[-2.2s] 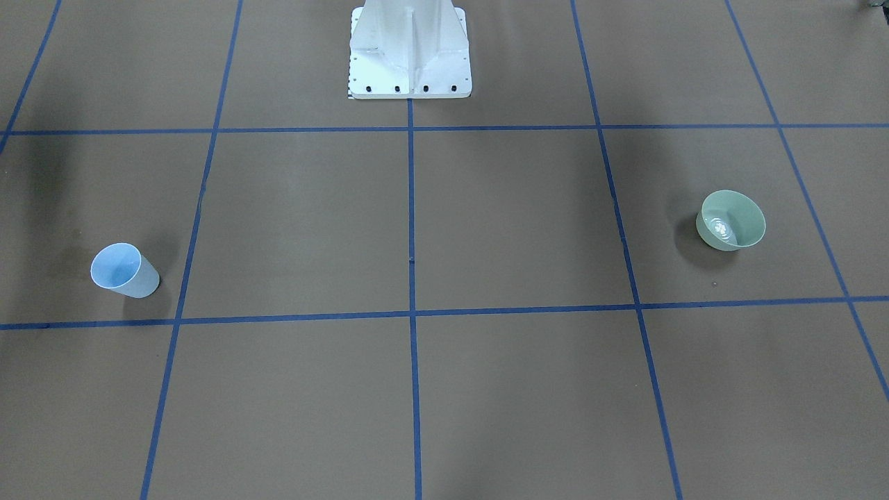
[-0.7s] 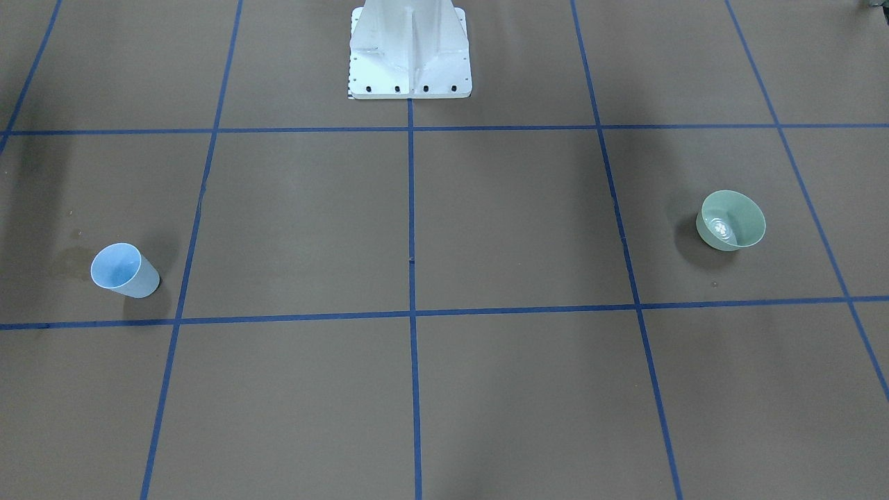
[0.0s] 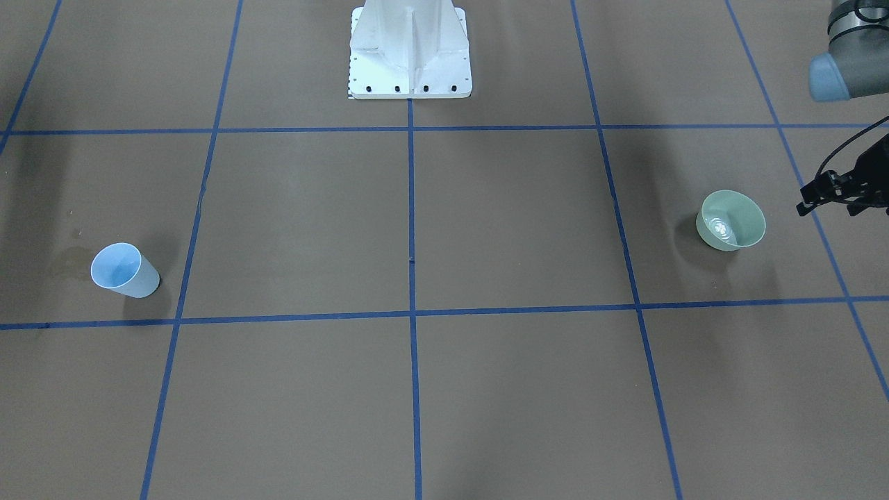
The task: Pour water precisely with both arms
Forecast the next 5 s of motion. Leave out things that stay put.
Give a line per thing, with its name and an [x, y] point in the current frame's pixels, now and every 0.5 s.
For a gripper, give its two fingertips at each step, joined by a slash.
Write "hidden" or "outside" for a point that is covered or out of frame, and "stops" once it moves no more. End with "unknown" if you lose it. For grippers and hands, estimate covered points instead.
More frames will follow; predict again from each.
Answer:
pale green bowl: [731, 221] [731, 221] [731, 221] [730, 229] [645, 230] [531, 227] [442, 224] [417, 218] [416, 229] [416, 242] [416, 252]
robot's left gripper: [850, 213]/[803, 212] [807, 219]/[763, 217] [785, 228]/[751, 226] [762, 233]/[757, 233] [696, 249]/[695, 249] [554, 237]/[553, 237] [469, 217]/[468, 217] [448, 213]/[446, 213] [437, 224]/[436, 224] [450, 240]/[448, 241] [448, 242]/[447, 242]

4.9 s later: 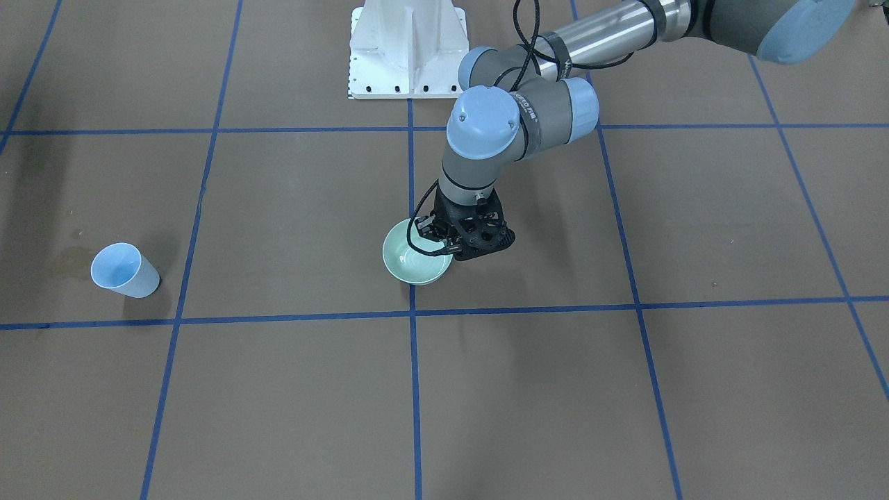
robot's left gripper: [449, 242]/[448, 242] [445, 243]/[444, 243] [442, 242]/[441, 243] [447, 237]/[427, 241] [475, 210]/[427, 220] [625, 182]/[575, 183] [662, 183]/[612, 183] [664, 183]/[613, 184] [659, 187]/[609, 189] [657, 191]/[607, 192] [656, 197]/[606, 198]
robot's right gripper: outside outside outside outside outside outside [41, 184]/outside [102, 208]/[50, 240] [124, 226]/[72, 255] [127, 238]/[79, 266] [143, 250]/[95, 278]

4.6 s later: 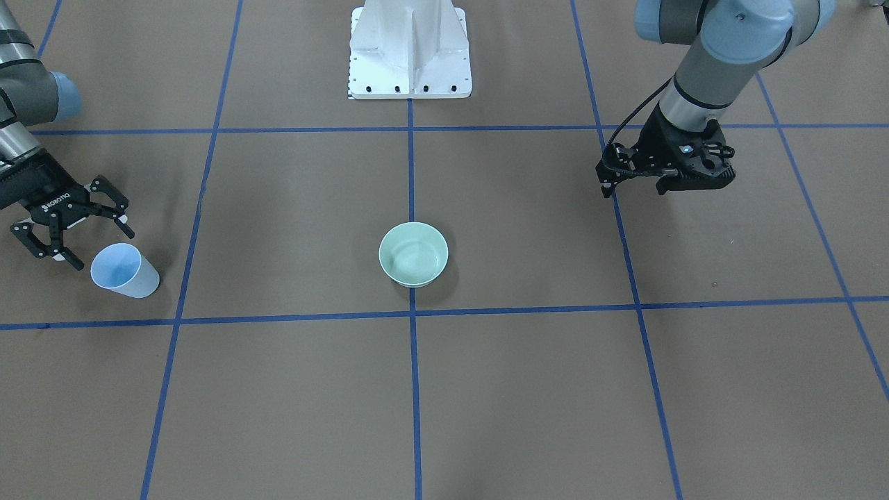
light blue cup: [125, 271] [127, 272] [128, 273] [138, 274] [168, 274] [199, 274] [246, 266] [308, 253] [363, 242] stops
robot's left gripper: [657, 192]/[607, 193] [656, 197]/[606, 199] [655, 198]/[605, 200] [655, 199]/[605, 201] [653, 199]/[603, 201] [655, 201]/[605, 204] [664, 213]/[614, 214] [673, 220]/[622, 222] stops
robot's right gripper: [131, 239]/[83, 267] [146, 255]/[99, 283] [155, 265]/[111, 291] [162, 271]/[122, 296] [165, 276]/[127, 299] [202, 273]/[160, 295] [292, 271]/[251, 288] [357, 247]/[321, 261] [381, 245]/[352, 258] [385, 242]/[365, 254] [377, 240]/[366, 252]

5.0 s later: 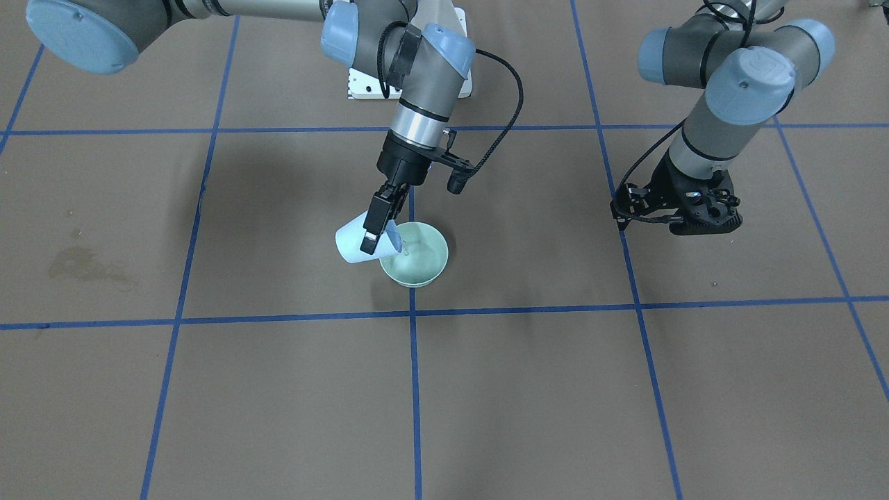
light blue cup: [368, 239] [370, 239] [373, 239] [377, 236] [372, 231] [328, 218] [252, 214] [151, 217] [59, 219] [53, 219] [49, 220]
robot's right gripper: [377, 240]/[367, 253] [382, 245]/[377, 259] [375, 242]/[375, 256] [375, 238]/[376, 252] [388, 237]/[383, 250] [354, 218]/[329, 229] [272, 228]/[231, 241] [138, 233]/[93, 251] [88, 220]/[45, 237] [76, 219]/[34, 236] [79, 220]/[37, 239]

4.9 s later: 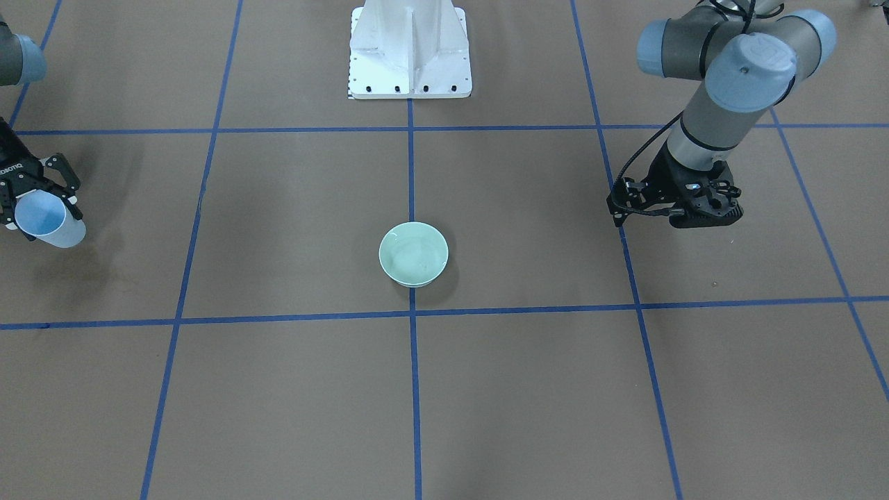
pale green bowl: [413, 254] [413, 254] [413, 254] [413, 254] [413, 254] [413, 254] [413, 254] [413, 254] [413, 254] [413, 257] [436, 256]
robot's left gripper: [669, 219]/[619, 222] [669, 219]/[619, 222] [669, 219]/[618, 221] [669, 219]/[618, 221] [668, 218]/[618, 220] [658, 218]/[607, 221] [565, 212]/[516, 215] [493, 228]/[444, 229] [479, 246]/[433, 247] [462, 250]/[435, 250] [451, 259]/[450, 259]
robot's right gripper: [78, 220]/[36, 238] [81, 221]/[37, 240] [83, 222]/[35, 243] [87, 219]/[34, 243] [88, 208]/[36, 234] [65, 204]/[12, 232] [20, 206]/outside outside outside outside outside

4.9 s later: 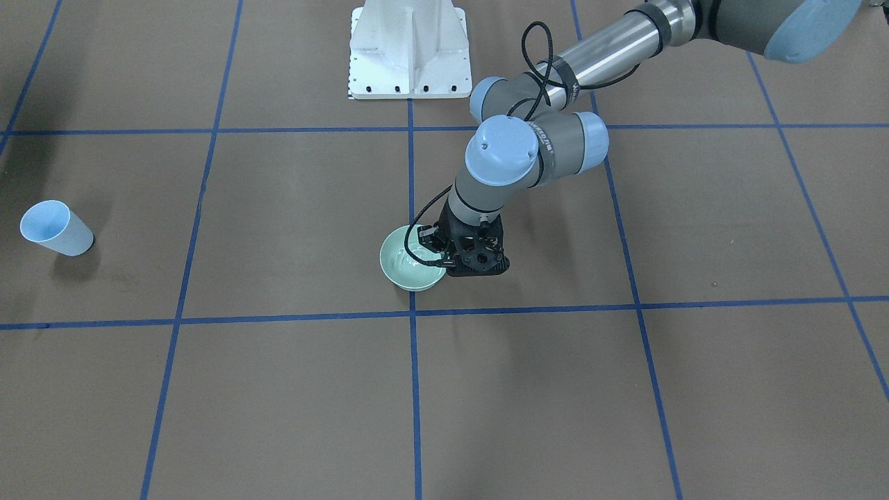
pale green bowl: [414, 258] [524, 246] [634, 233] [716, 222] [724, 216] stops
robot's left gripper: [447, 256]/[446, 256] [545, 269]/[544, 269] [701, 255]/[700, 255] [743, 226]/[742, 226] [752, 219]/[751, 218] [776, 225]/[751, 219] [812, 240]/[770, 230] [870, 250]/[820, 240] outside/[874, 231] outside/[884, 216] outside

